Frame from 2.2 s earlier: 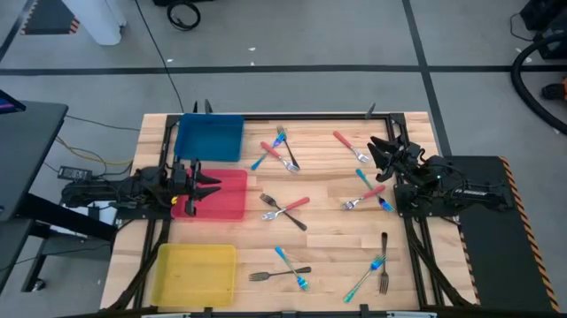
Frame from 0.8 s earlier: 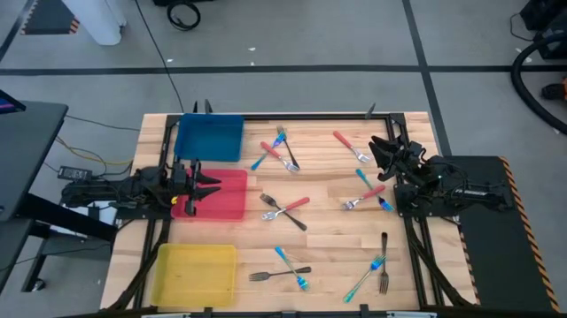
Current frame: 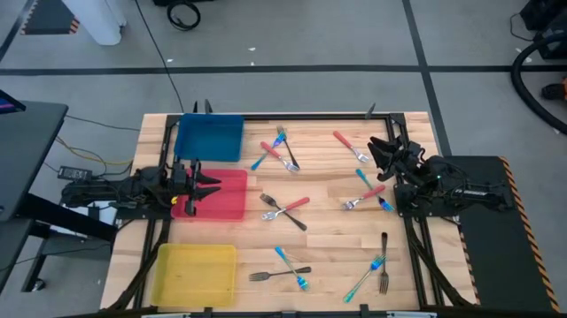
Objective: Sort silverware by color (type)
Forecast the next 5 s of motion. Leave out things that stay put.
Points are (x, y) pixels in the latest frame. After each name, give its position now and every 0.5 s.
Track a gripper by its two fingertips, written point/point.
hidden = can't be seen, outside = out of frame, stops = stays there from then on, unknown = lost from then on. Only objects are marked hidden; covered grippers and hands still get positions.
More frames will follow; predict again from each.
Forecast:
robot's right gripper: (368, 143)/(370, 137) (366, 146)/(368, 139) (357, 152)/(358, 144) (352, 149)/(354, 142) (342, 140)/(345, 131) (303, 141)/(306, 133) (283, 145)/(287, 139) (279, 153)/(283, 147) (277, 160)/(281, 154) stops

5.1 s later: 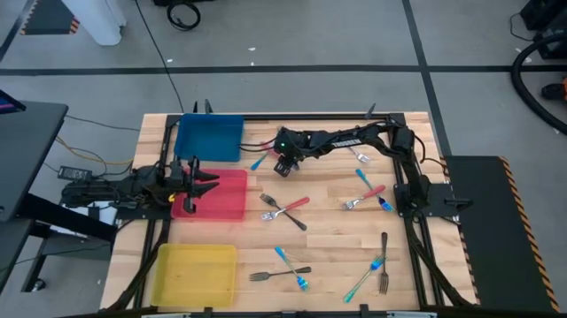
pink-handled fork: (280, 156) (281, 153) (283, 150) (283, 148) (283, 148) (283, 148) (283, 148) (283, 148) (282, 148) (276, 144) (249, 124)
robot's right gripper: (281, 160)/(285, 154) (283, 156)/(286, 152) (283, 153)/(284, 153) (284, 149)/(287, 145) (283, 152)/(286, 147) (285, 153)/(288, 149) (285, 155)/(288, 151) (285, 155)/(288, 151) (286, 155)/(287, 154) (282, 149)/(283, 148) (251, 129)/(252, 128)

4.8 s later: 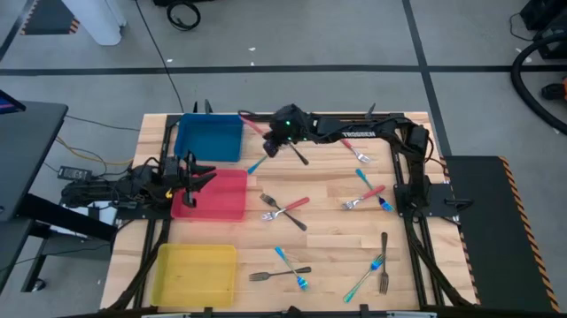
pink-handled fork: (260, 131) (233, 113) (215, 126) (211, 130) (211, 133) stops
robot's left gripper: (216, 167)/(216, 173) (216, 167)/(216, 172) (216, 167)/(216, 172) (215, 166)/(215, 172) (214, 166)/(215, 171) (210, 163)/(211, 168) (211, 163)/(211, 170) (227, 162)/(228, 171) (249, 138)/(253, 146) (262, 137)/(267, 143) (268, 146)/(272, 152)
robot's right gripper: (263, 137)/(264, 136) (236, 121)/(237, 120) (217, 134)/(217, 133) (217, 137)/(218, 135) (217, 134)/(219, 131) (229, 148)/(230, 145) (271, 141)/(272, 136) (298, 133)/(301, 127) (307, 135)/(310, 129) stops

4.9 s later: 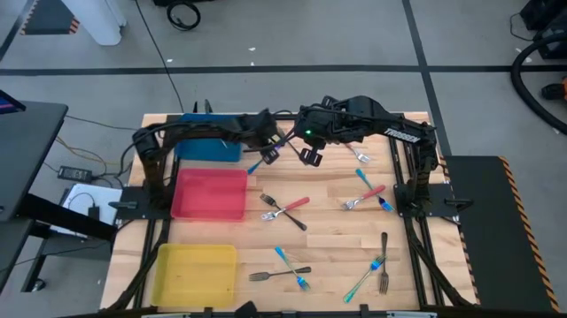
iridescent blue-purple fork: (266, 157) (266, 157) (264, 155) (262, 152) (245, 154) (213, 180) (212, 188) (211, 197) stops
robot's left gripper: (268, 143)/(272, 149) (265, 151)/(269, 156) (267, 154)/(268, 156) (269, 154)/(269, 154) (259, 143)/(259, 144) (218, 182)/(218, 183) (218, 197)/(218, 198) (217, 198)/(218, 200) (218, 196)/(219, 201) (217, 197)/(217, 202) (215, 200)/(215, 206)
robot's right gripper: (307, 136)/(309, 130) (306, 139)/(309, 133) (306, 139)/(308, 133) (306, 138)/(309, 133) (308, 137)/(310, 131) (308, 137)/(310, 132) (308, 138)/(310, 132) (307, 141)/(309, 136) (306, 146)/(308, 141) (308, 171)/(311, 166) (312, 163)/(314, 158)

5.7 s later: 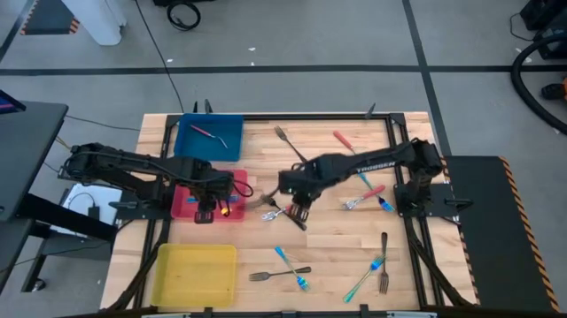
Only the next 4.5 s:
robot's left gripper: (215, 202)/(215, 208) (215, 202)/(215, 208) (219, 207)/(218, 213) (217, 221)/(217, 227) (220, 225)/(219, 232) (220, 225)/(219, 231) (221, 225)/(220, 231) stops
robot's right gripper: (298, 205)/(300, 200) (289, 240)/(290, 231) (286, 261)/(290, 253) (285, 265)/(289, 257) (277, 275)/(277, 265) (281, 284)/(280, 274) (285, 279)/(283, 269) (279, 275)/(279, 268) (279, 271)/(279, 271) (271, 267)/(271, 267)

